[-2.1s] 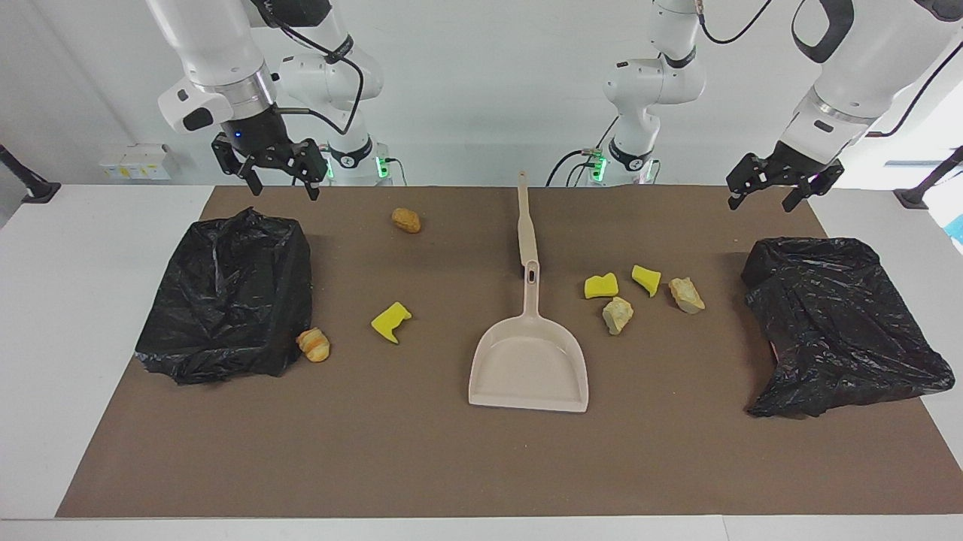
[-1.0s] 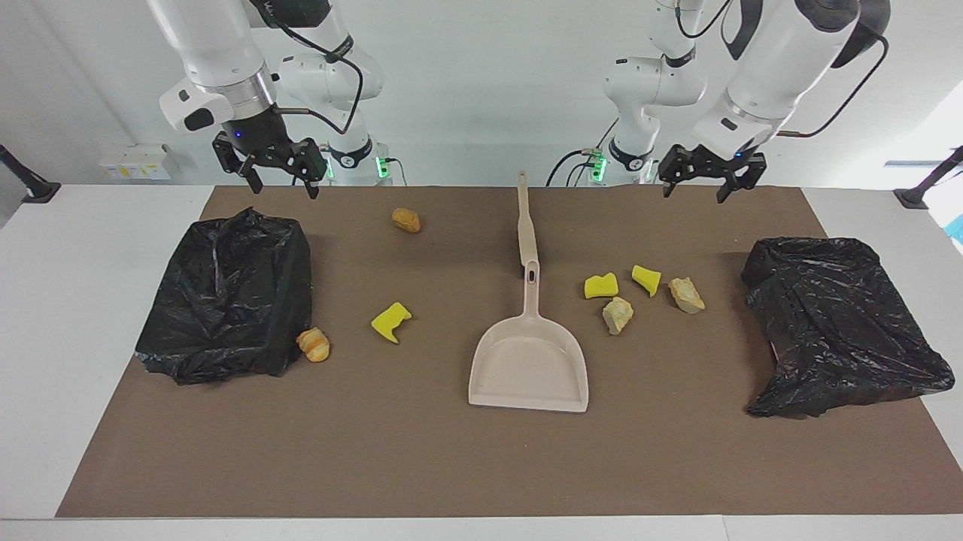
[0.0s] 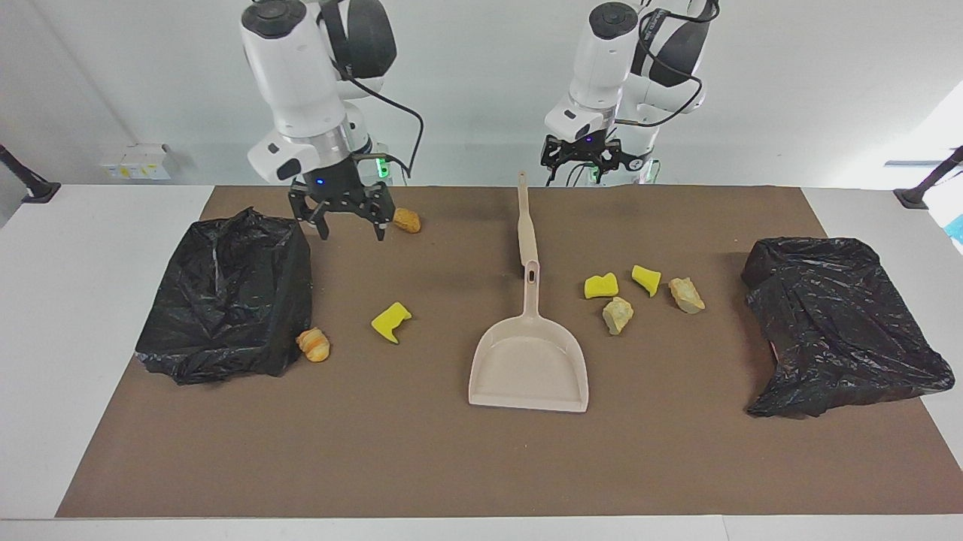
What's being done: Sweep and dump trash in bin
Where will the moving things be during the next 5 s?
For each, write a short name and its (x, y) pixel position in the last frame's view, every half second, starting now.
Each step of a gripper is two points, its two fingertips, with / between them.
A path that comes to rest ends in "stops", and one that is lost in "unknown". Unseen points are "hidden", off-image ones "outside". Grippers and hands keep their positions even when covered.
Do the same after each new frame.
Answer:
beige dustpan: (528, 356) (528, 356) (529, 356) (536, 357) (542, 357) (547, 357) (546, 355) (544, 353) (531, 348) (507, 330) (504, 314)
beige hand brush: (525, 228) hidden hidden hidden hidden hidden hidden hidden (611, 262) (674, 272) (714, 264)
robot's left gripper: (556, 178)/(597, 180) (529, 191)/(567, 193) (506, 194)/(540, 197) (508, 200)/(533, 202) (517, 204)/(527, 204) (519, 204)/(528, 204) (525, 207)/(535, 207) (549, 217)/(559, 216) (593, 224)/(604, 223) (644, 236)/(655, 234) (680, 235)/(689, 231)
robot's right gripper: (322, 235)/(373, 236) (439, 283)/(488, 282) (502, 313)/(548, 309) (509, 308)/(552, 305) (516, 301)/(550, 299) (527, 299)/(541, 298) (523, 300)/(538, 299) (501, 310)/(514, 303) (469, 316)/(477, 305) (449, 312)/(453, 299) (451, 311)/(450, 298)

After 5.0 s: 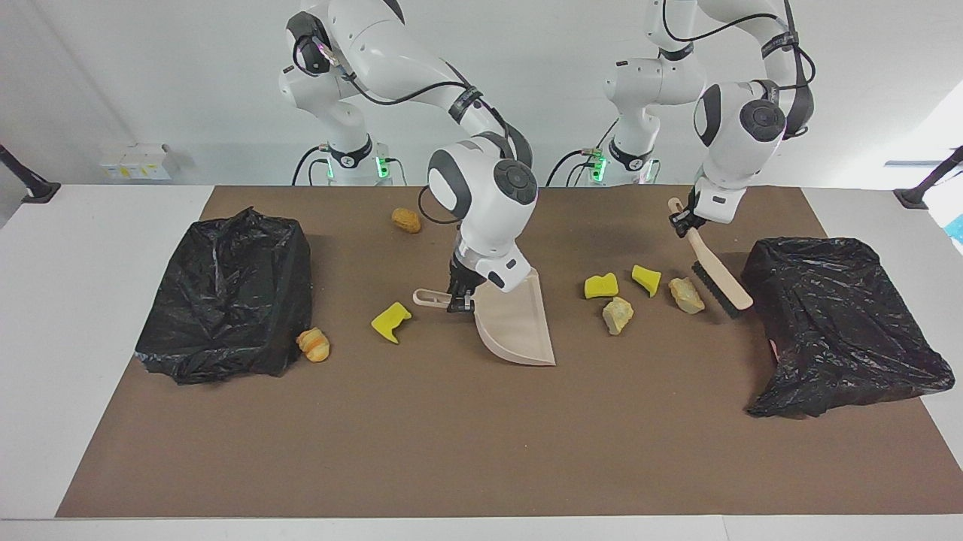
beige dustpan: (504, 314) (504, 307) (504, 307) (504, 307) (504, 307) (504, 307) (504, 307) (504, 307) (504, 309) (503, 313) (479, 317)
beige hand brush: (715, 264) (684, 256) (648, 269) (599, 273) (548, 270) (543, 271) (570, 279) (562, 276) (545, 272) (566, 272) (570, 264)
yellow sponge piece: (600, 286) (600, 286) (594, 287) (553, 292) (495, 298) (495, 298) (495, 298) (493, 299) (491, 299) (490, 301) (467, 303)
yellow sponge wedge: (645, 280) (645, 280) (624, 282) (579, 283) (529, 282) (523, 285) (546, 284) (536, 286) (518, 285) (526, 285) (511, 286)
pale bread chunk: (617, 314) (617, 314) (608, 317) (572, 326) (524, 335) (512, 332) (512, 334) (512, 334) (512, 335) (509, 339) (480, 345)
pale bread chunk: (686, 295) (686, 295) (654, 310) (599, 317) (540, 314) (527, 316) (533, 316) (529, 315) (522, 315) (521, 319) (498, 324)
robot's left gripper: (680, 235)/(689, 231) (652, 228)/(660, 223) (616, 243)/(625, 239) (574, 248)/(583, 245) (529, 240)/(539, 238) (519, 239)/(529, 239) (549, 246)/(559, 244) (551, 247)/(561, 245) (508, 239)/(518, 237) (539, 244)/(548, 240) (546, 240)/(555, 236)
robot's right gripper: (451, 311)/(450, 298) (450, 308)/(448, 295) (449, 308)/(448, 295) (449, 308)/(448, 296) (449, 308)/(448, 296) (449, 309)/(448, 296) (449, 309)/(448, 296) (449, 310)/(448, 298) (449, 310)/(448, 298) (445, 312)/(444, 299) (432, 314)/(433, 301)

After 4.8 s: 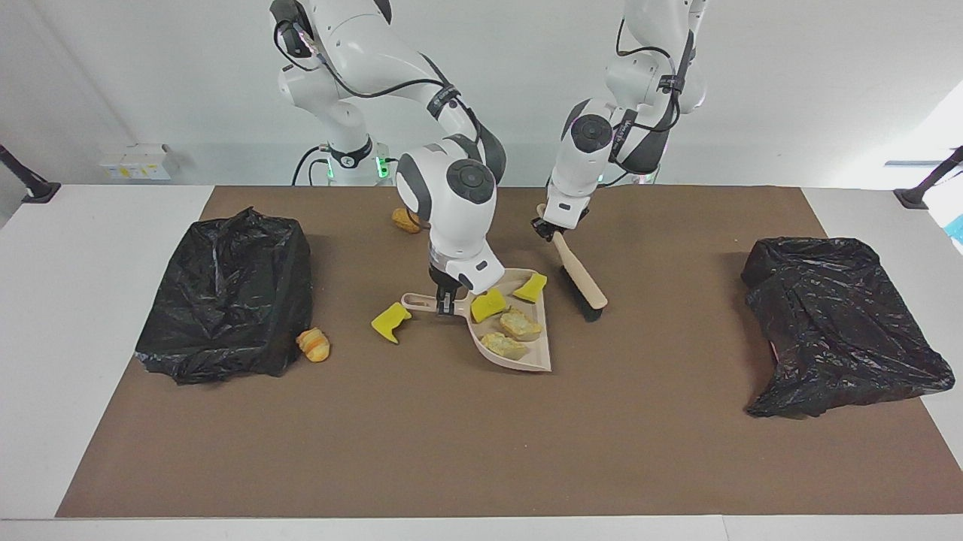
beige dustpan: (501, 319) (437, 315) (357, 303) (264, 279) (235, 269) (206, 259) (183, 249) (163, 228) (169, 222) (258, 266) (345, 315)
beige hand brush: (578, 269) (554, 253) (534, 238) (527, 229) stops
yellow sponge piece: (489, 305) (425, 300) (346, 288) (256, 265) (230, 255) (205, 244) (208, 242) (226, 261) (232, 269) stops
yellow sponge wedge: (530, 287) (475, 283) (401, 271) (303, 248) (276, 242) (248, 237) (245, 236) (243, 245) stops
pale bread chunk: (504, 346) (434, 345) (347, 335) (249, 312) (231, 302) (214, 292) (254, 290) (256, 310) stops
pale bread chunk: (519, 325) (456, 322) (375, 311) (281, 286) (259, 278) (237, 269) (271, 265) (268, 266) (268, 266) hidden hidden
robot's left gripper: (547, 240)/(555, 236) (536, 231)/(546, 229) (509, 203)/(519, 201) (505, 202)/(521, 199) (514, 227)/(546, 215) (568, 253)/(604, 245) (647, 256)/(689, 254) (705, 235)/(751, 236) (727, 214)/(774, 214) stops
robot's right gripper: (440, 315)/(441, 302) (396, 309)/(400, 296) (275, 291)/(283, 277) (169, 263)/(179, 250) (121, 237)/(132, 225) (116, 230)/(124, 218) (115, 211)/(123, 199) (95, 185)/(101, 172) (106, 174)/(112, 161) (179, 214)/(190, 204) (284, 251)/(299, 244)

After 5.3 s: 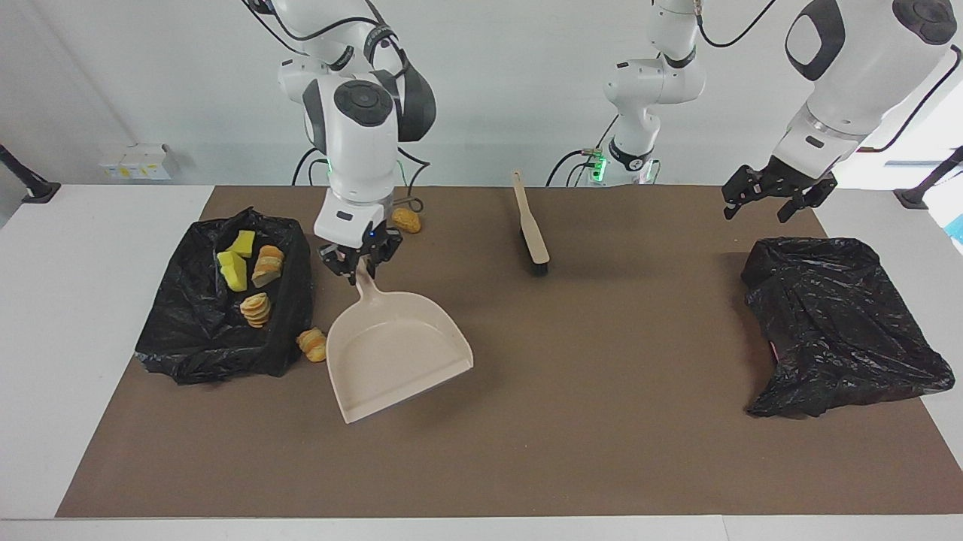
beige dustpan: (394, 347) (473, 374) (529, 377) (543, 375) (555, 369) stops
robot's left gripper: (730, 215)/(780, 217) (732, 216)/(782, 218) (735, 216)/(784, 218) (735, 216)/(785, 218) (736, 216)/(786, 217) (734, 216)/(784, 218) (700, 236)/(752, 240) (656, 285)/(704, 285) (578, 311)/(624, 312) (536, 303)/(577, 305) (544, 303)/(566, 304)
robot's right gripper: (350, 280)/(366, 275) (448, 305)/(464, 303) (519, 317)/(534, 316) (542, 312)/(556, 312) (544, 309)/(558, 309) (535, 309)/(562, 309) (532, 269)/(567, 268) (523, 216)/(557, 213) (503, 204)/(534, 200) stops

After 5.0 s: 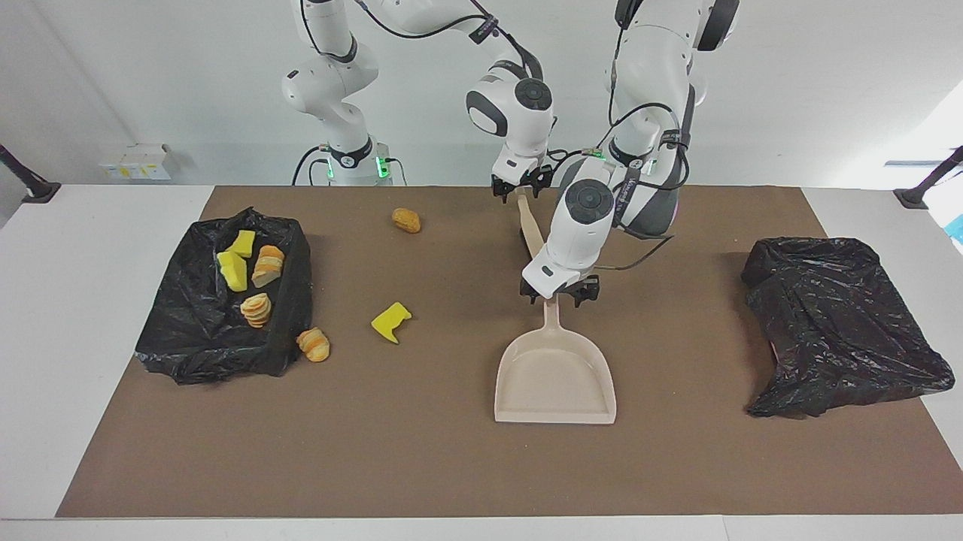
beige dustpan: (554, 368) (558, 370) (570, 373) (574, 350) (556, 317) (525, 293) (517, 299) stops
beige hand brush: (531, 230) (531, 230) (531, 230) (473, 239) (385, 269) (319, 314) (311, 324) (364, 310) (434, 288) (423, 285) (388, 294)
notched yellow sponge piece: (391, 320) (391, 320) (391, 320) (391, 320) (391, 320) (391, 320) (391, 320) (394, 320) (450, 305) stops
small croissant: (313, 344) (313, 344) (313, 344) (313, 344) (313, 344) (313, 344) (313, 344) (356, 330) (408, 317) stops
robot's left gripper: (544, 303)/(566, 304) (558, 305)/(572, 306) (589, 292)/(603, 296) (612, 282)/(625, 290) (619, 271)/(627, 283) (585, 263)/(589, 274) (573, 263)/(580, 273) (572, 262)/(579, 272) stops
robot's right gripper: (509, 201)/(530, 197) (515, 200)/(525, 199) (517, 194)/(527, 193) (457, 186)/(468, 187) (380, 237)/(392, 239) (322, 272)/(333, 275) (308, 278)/(320, 281) (357, 268)/(368, 269) (426, 245)/(437, 245) (438, 238)/(449, 238) (376, 250)/(387, 251)

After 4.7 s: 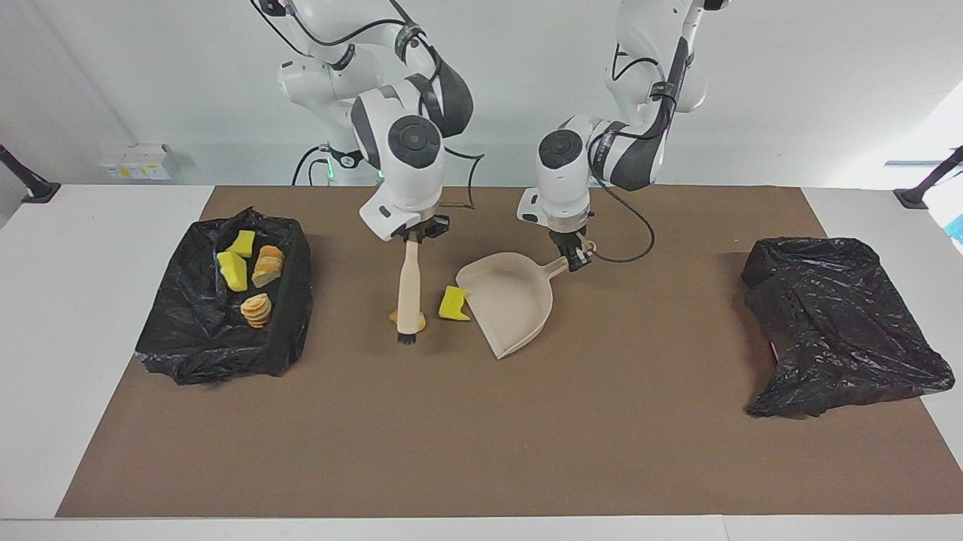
beige dustpan: (512, 298) (512, 298) (509, 296) (507, 295) (505, 288) (506, 281) (508, 277) stops
beige hand brush: (409, 286) (377, 298) (430, 286) (467, 278) (455, 272) (423, 240) (398, 212) (382, 192) (387, 196) (393, 206) (422, 230)
notched yellow sponge piece: (453, 304) (453, 304) (484, 289) (504, 280) (504, 273) (505, 267) (507, 264) stops
small croissant: (408, 317) (408, 317) (474, 311) (517, 307) (512, 300) (513, 294) (513, 291) stops
brown bread nugget: hidden (406, 219) (406, 219) (406, 219) hidden (406, 219) (406, 219) (406, 219) (406, 219) (407, 220) (435, 241)
robot's right gripper: (410, 239)/(422, 240) (369, 254)/(380, 254) (425, 241)/(436, 239) (454, 238)/(464, 236) (433, 211)/(444, 211) (419, 179)/(429, 181) (408, 156)/(416, 161) (409, 154)/(416, 160) (416, 168)/(423, 174) (420, 176)/(427, 180) (446, 197)/(455, 200)

